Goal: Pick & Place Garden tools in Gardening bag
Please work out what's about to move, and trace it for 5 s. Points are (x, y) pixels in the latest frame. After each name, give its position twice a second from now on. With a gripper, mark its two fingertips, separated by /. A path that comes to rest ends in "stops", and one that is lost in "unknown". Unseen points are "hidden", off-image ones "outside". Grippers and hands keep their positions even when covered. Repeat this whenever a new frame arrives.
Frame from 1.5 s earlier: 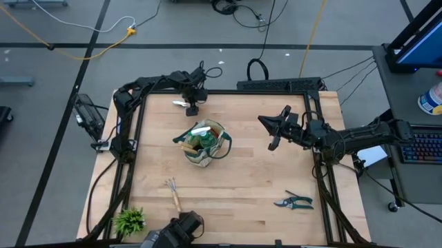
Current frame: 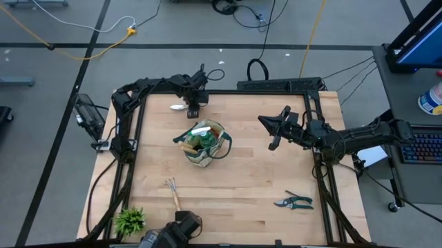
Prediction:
wooden-handled trowel: (188, 106) (182, 93) (176, 80) (190, 77) (202, 78) (210, 101) (205, 113) (203, 122) (201, 130) (203, 134) (206, 137)
robot's left gripper: (194, 108)/(194, 111) (188, 90)/(189, 92) (187, 79)/(187, 82) (200, 68)/(201, 71) (211, 71)/(211, 74) (217, 93)/(216, 96) (214, 106)/(212, 110) (220, 117)/(219, 121) (208, 125)/(208, 128) (209, 129)/(209, 132) (212, 134)/(213, 137)

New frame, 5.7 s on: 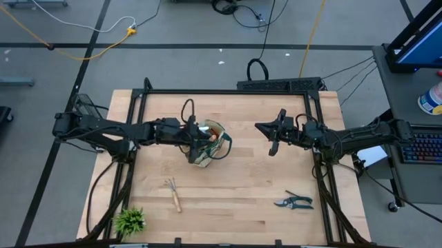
robot's left gripper: (213, 139)/(214, 142) (213, 134)/(214, 140) (208, 126)/(209, 134) (199, 144)/(199, 153) (190, 161)/(190, 171) (175, 190)/(171, 198) (172, 198)/(165, 203) (178, 197)/(171, 201) (180, 201)/(174, 205) (183, 204)/(179, 206) (186, 202)/(184, 204)

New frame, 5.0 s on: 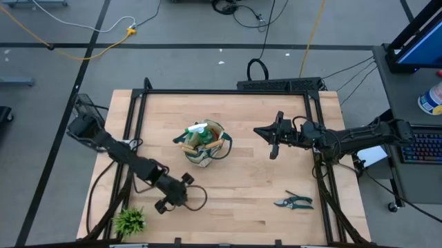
wooden-handled hand rake: hidden hidden hidden (197, 134) (204, 136) (205, 136) stops
robot's left gripper: (186, 202)/(184, 204) (197, 189)/(195, 192) (207, 154)/(206, 158) (207, 122)/(208, 125) (213, 128)/(215, 131) (211, 127)/(213, 129) (208, 129)/(209, 132) (211, 135)/(212, 137) (211, 133)/(214, 138) (214, 130)/(216, 135) (202, 132)/(203, 137)
robot's right gripper: (254, 129)/(254, 129) (254, 128)/(254, 128) (254, 128)/(254, 128) (254, 128)/(254, 128) (254, 129)/(254, 128) (254, 128)/(254, 128) (254, 129)/(254, 128) (254, 128)/(254, 128) (254, 128)/(254, 128) (254, 128)/(254, 128) (253, 139)/(253, 139)

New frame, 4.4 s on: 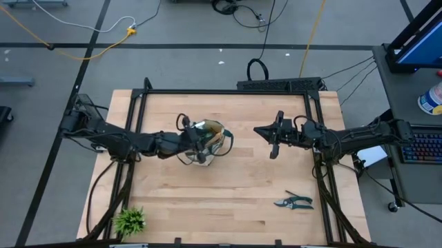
robot's left gripper: (214, 130)/(216, 135) (206, 130)/(207, 135) (189, 135)/(190, 140) (181, 132)/(182, 137) (179, 132)/(180, 138) stops
robot's right gripper: (254, 128)/(254, 128) (253, 136)/(253, 135) (254, 154)/(254, 154) (263, 172)/(263, 172) (280, 197)/(280, 197) (295, 213)/(295, 213) (301, 219)/(304, 219) (305, 209)/(310, 206) (302, 214)/(304, 208) (300, 214)/(302, 205) (307, 214)/(308, 205)

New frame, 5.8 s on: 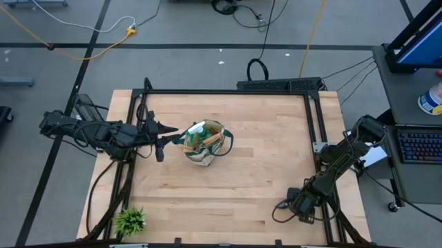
green pruning shears: (295, 202) (294, 198) (292, 195) (283, 181) (264, 162) (244, 143) (230, 128) stops
robot's left gripper: (179, 129)/(180, 134) (179, 129)/(180, 134) (180, 134)/(181, 139) (182, 136)/(182, 140) (194, 139)/(194, 143) (204, 135)/(204, 139) (212, 126)/(213, 131) (220, 116)/(222, 122) (222, 111)/(228, 123) (226, 111)/(232, 122) (228, 112)/(233, 122)
robot's right gripper: (308, 211)/(309, 204) (308, 208)/(308, 206) (308, 206)/(308, 204) (301, 187)/(301, 186) (281, 160)/(280, 158) (254, 140)/(253, 139) (236, 119)/(236, 119) stops

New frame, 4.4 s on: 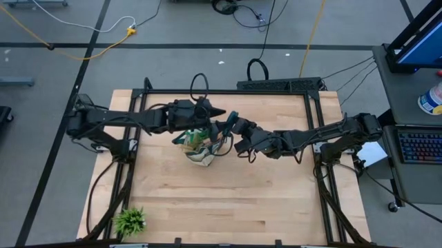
green pruning shears: (229, 126) (229, 126) (229, 126) (228, 125) (227, 123) (226, 122) (222, 125) (218, 128) (215, 129) (212, 129) (210, 130)
robot's left gripper: (225, 111)/(231, 122) (228, 112)/(233, 122) (229, 114)/(234, 124) (231, 117)/(233, 120) (231, 116)/(232, 118) (231, 115)/(232, 117) (222, 113)/(223, 115) (222, 123)/(223, 125) (218, 128)/(219, 130) stops
robot's right gripper: (234, 116)/(233, 116) (234, 117)/(233, 117) (234, 117)/(233, 117) (234, 117)/(233, 117) (235, 116)/(234, 115) (242, 111)/(242, 108) (247, 108)/(247, 105) (254, 116)/(256, 112) (257, 135)/(258, 131) (259, 140)/(260, 136) (259, 144)/(260, 141)

